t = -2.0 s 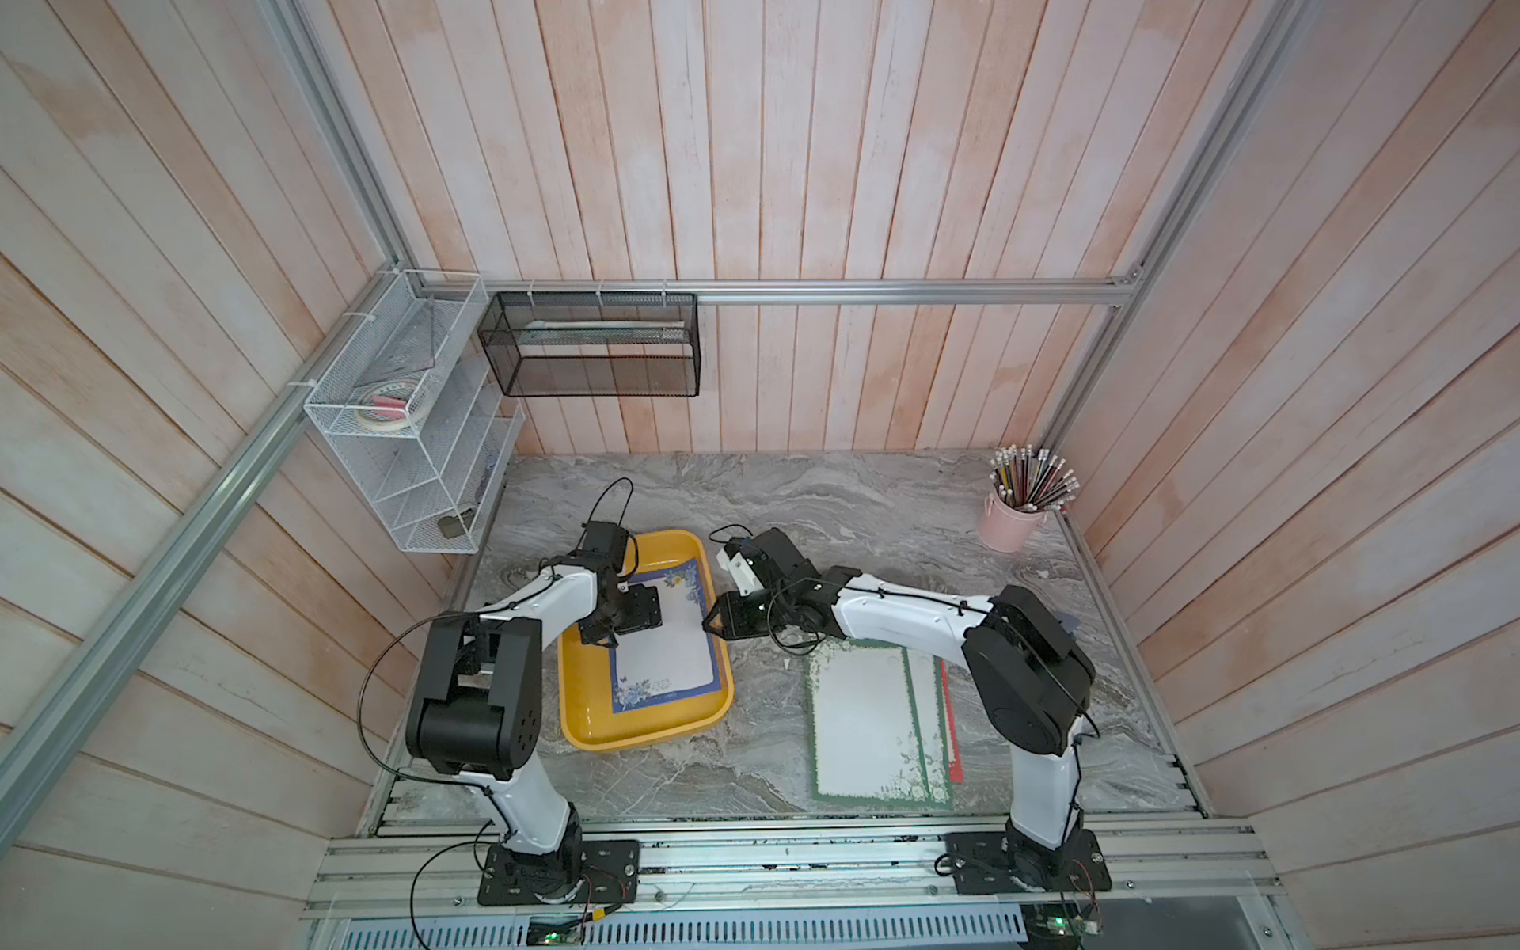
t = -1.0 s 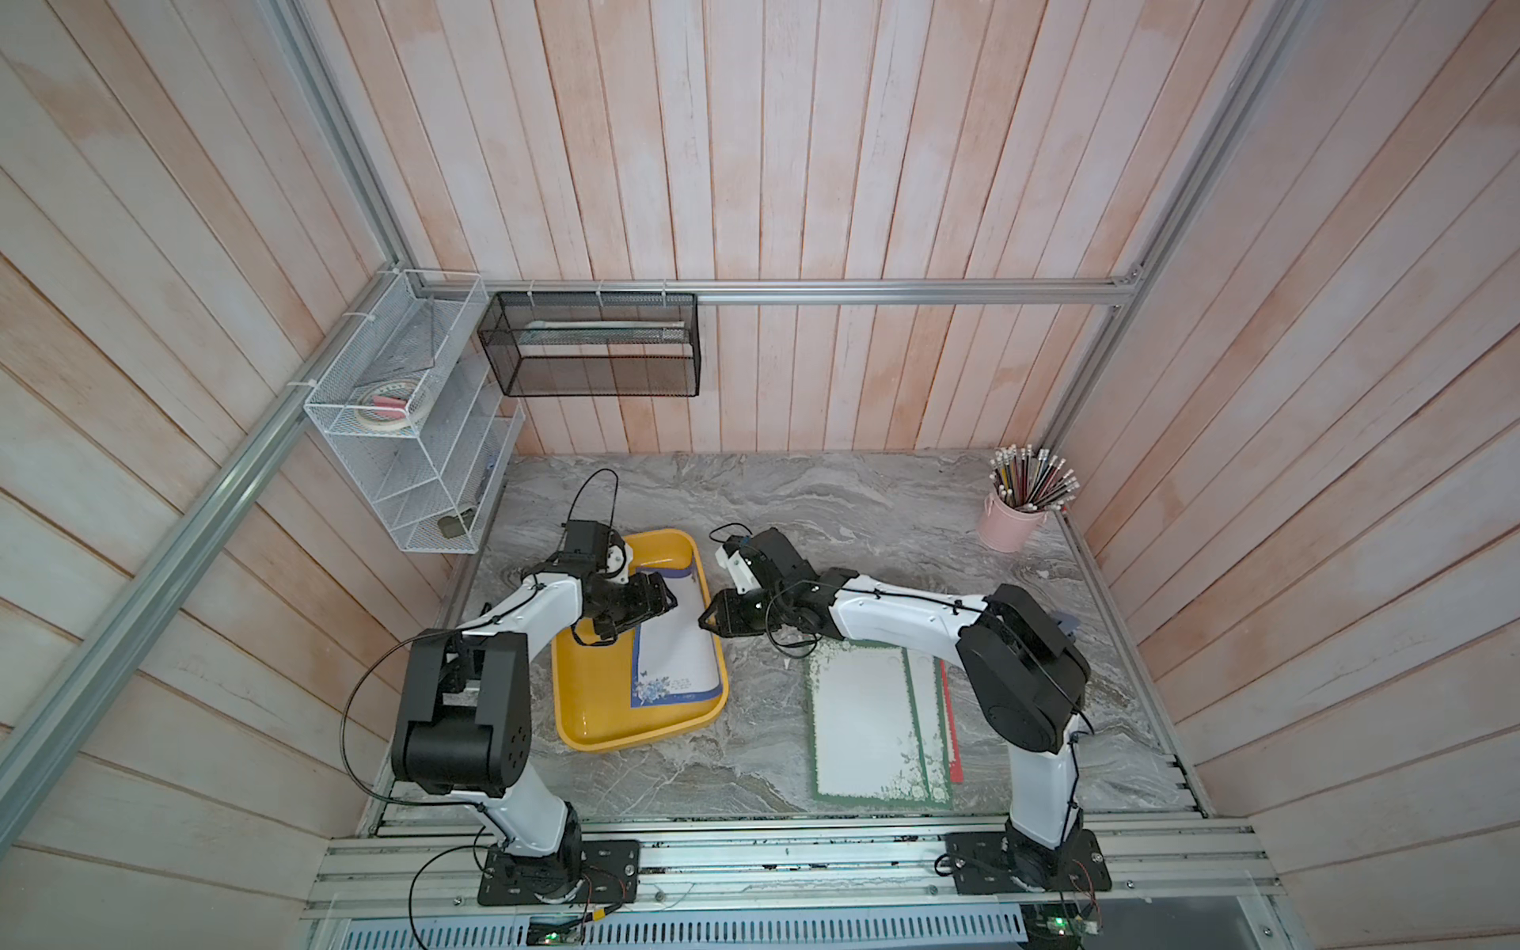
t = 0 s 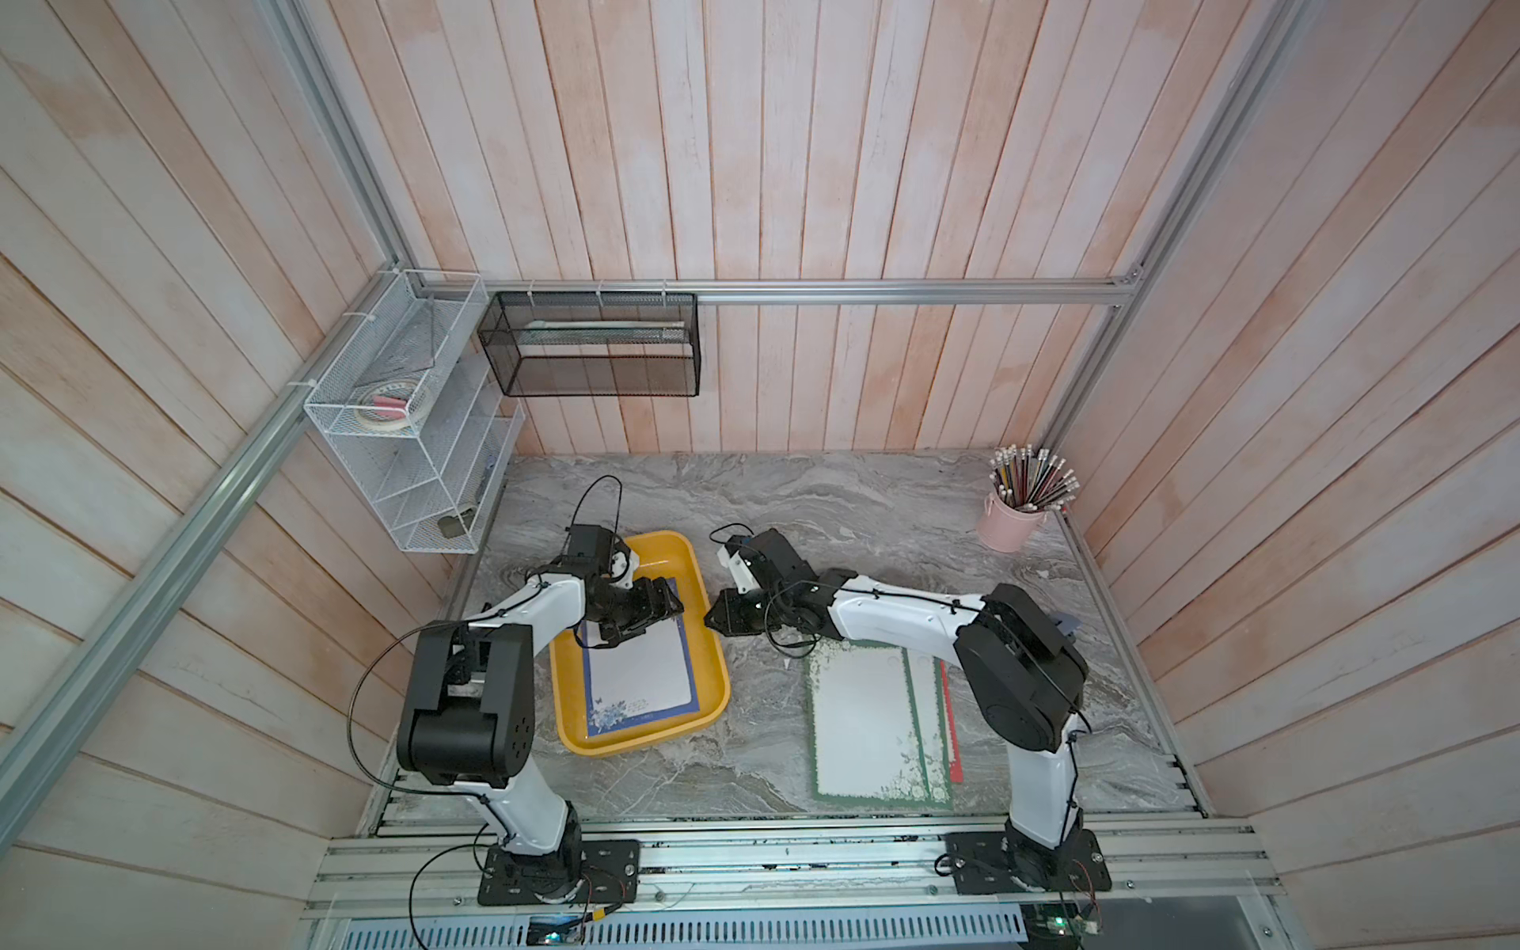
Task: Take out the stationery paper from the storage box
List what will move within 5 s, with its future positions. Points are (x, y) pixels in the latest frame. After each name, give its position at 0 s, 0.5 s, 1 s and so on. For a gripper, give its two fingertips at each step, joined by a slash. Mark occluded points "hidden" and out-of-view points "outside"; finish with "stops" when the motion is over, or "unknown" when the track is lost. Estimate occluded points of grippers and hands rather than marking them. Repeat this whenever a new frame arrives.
blue-bordered stationery paper: (637, 655) (637, 655) (638, 655) (641, 652) (664, 645) (677, 644) (683, 642) (689, 637) (693, 630) (690, 624) (687, 602)
robot's left gripper: (647, 628)/(682, 609) (590, 622)/(638, 605) (583, 641)/(638, 625) (587, 640)/(641, 623) (624, 628)/(668, 604) (650, 629)/(687, 604) (658, 634)/(686, 613) (672, 628)/(691, 611) (673, 621)/(690, 607) (675, 615)/(687, 605) (673, 589)/(685, 581)
robot's right gripper: (705, 621)/(713, 621) (704, 621)/(713, 621) (704, 621)/(713, 621) (704, 621)/(713, 621) (703, 622)/(712, 622) (702, 624)/(713, 623) (702, 620)/(715, 619) (702, 620)/(715, 619) (704, 616)/(715, 616) (705, 609)/(721, 608) (743, 577)/(757, 578)

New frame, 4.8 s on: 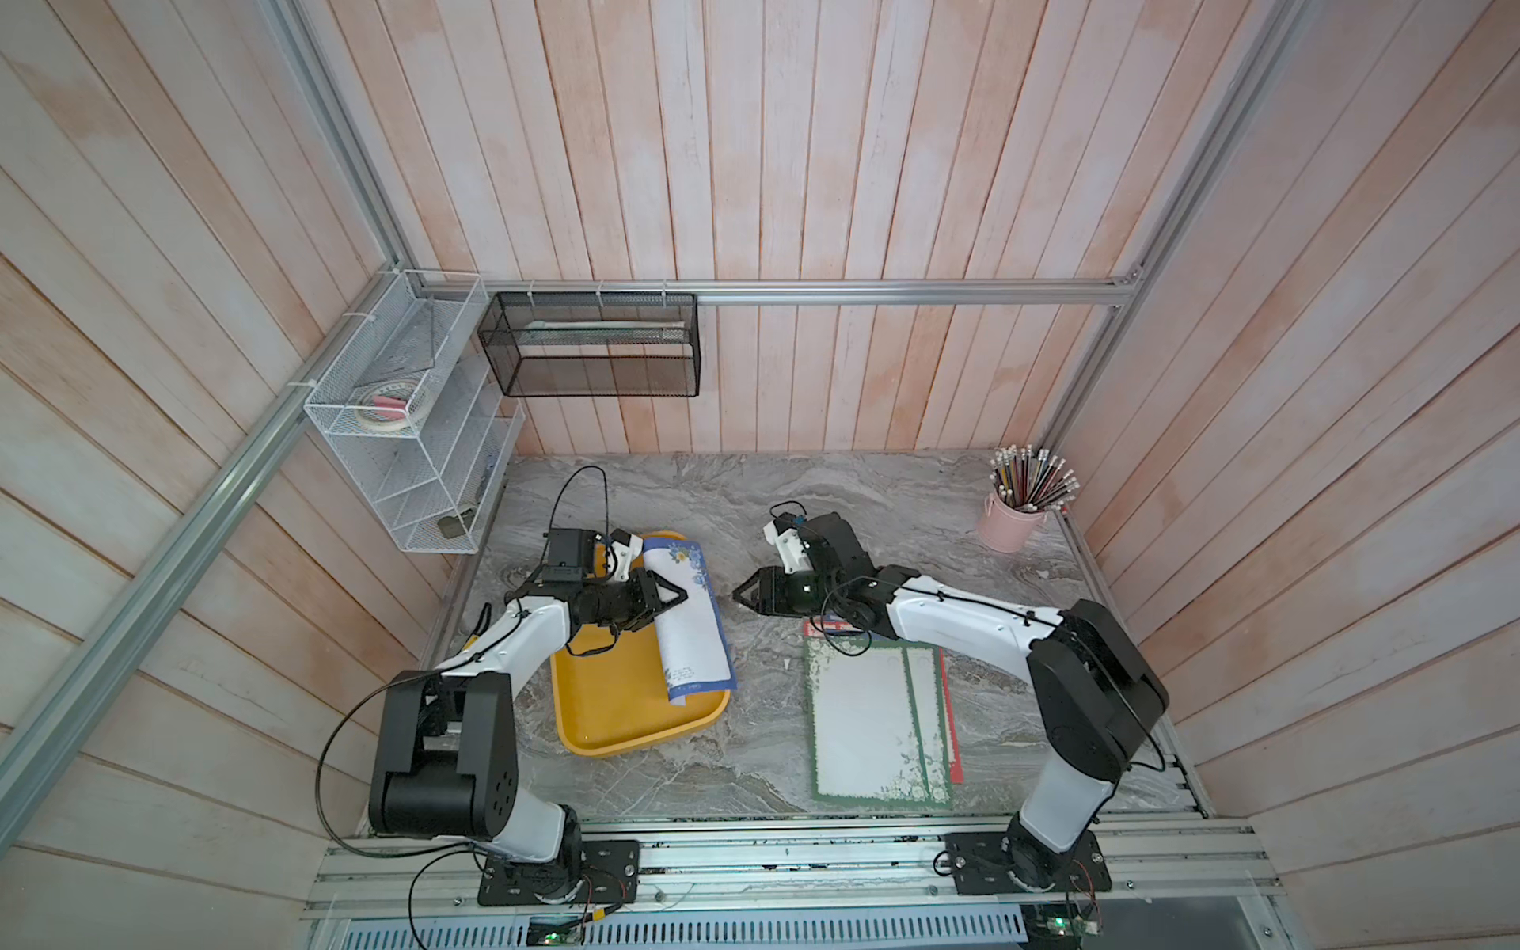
blue-bordered stationery paper: (686, 617) (689, 584) (702, 588) (703, 590) (746, 614) (805, 643) (866, 714) (878, 723) (891, 726) stops
robot's left gripper: (674, 605)/(687, 596) (676, 566)/(687, 560) (699, 568)/(708, 565) (698, 567)/(707, 564) (682, 561)/(706, 557) (645, 530)/(683, 529) (646, 525)/(681, 519) (643, 532)/(681, 526) (635, 536)/(673, 529) (633, 536)/(671, 528) (597, 546)/(642, 528)
robot's right gripper: (733, 596)/(749, 597) (745, 561)/(756, 558) (724, 578)/(727, 575) (713, 583)/(716, 578) (704, 589)/(705, 589) (818, 619)/(818, 619) (897, 708)/(897, 708) (912, 724)/(912, 724) (919, 721)/(922, 722) (919, 716)/(932, 720) (943, 672)/(981, 685)

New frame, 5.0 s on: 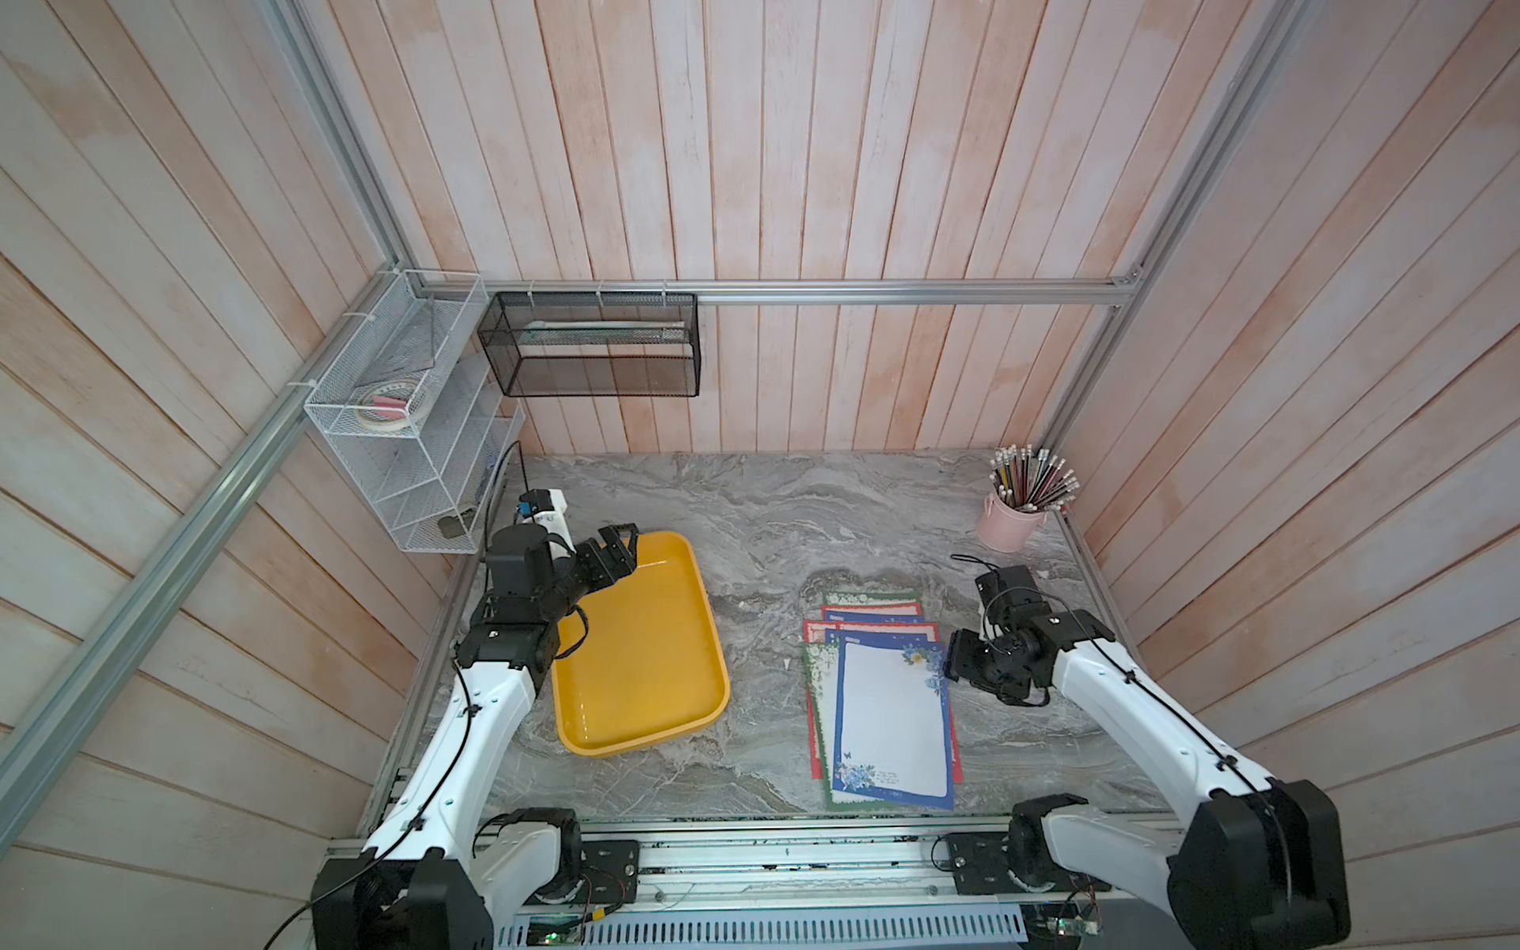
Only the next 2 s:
robot's left gripper: (590, 547)/(636, 528) (546, 575)/(601, 559) (564, 572)/(621, 571) (545, 582)/(603, 572) (547, 580)/(606, 571)
robot's right gripper: (947, 668)/(984, 681) (985, 597)/(1029, 611) (980, 592)/(1024, 596) (977, 575)/(1033, 580) (977, 575)/(1033, 580)

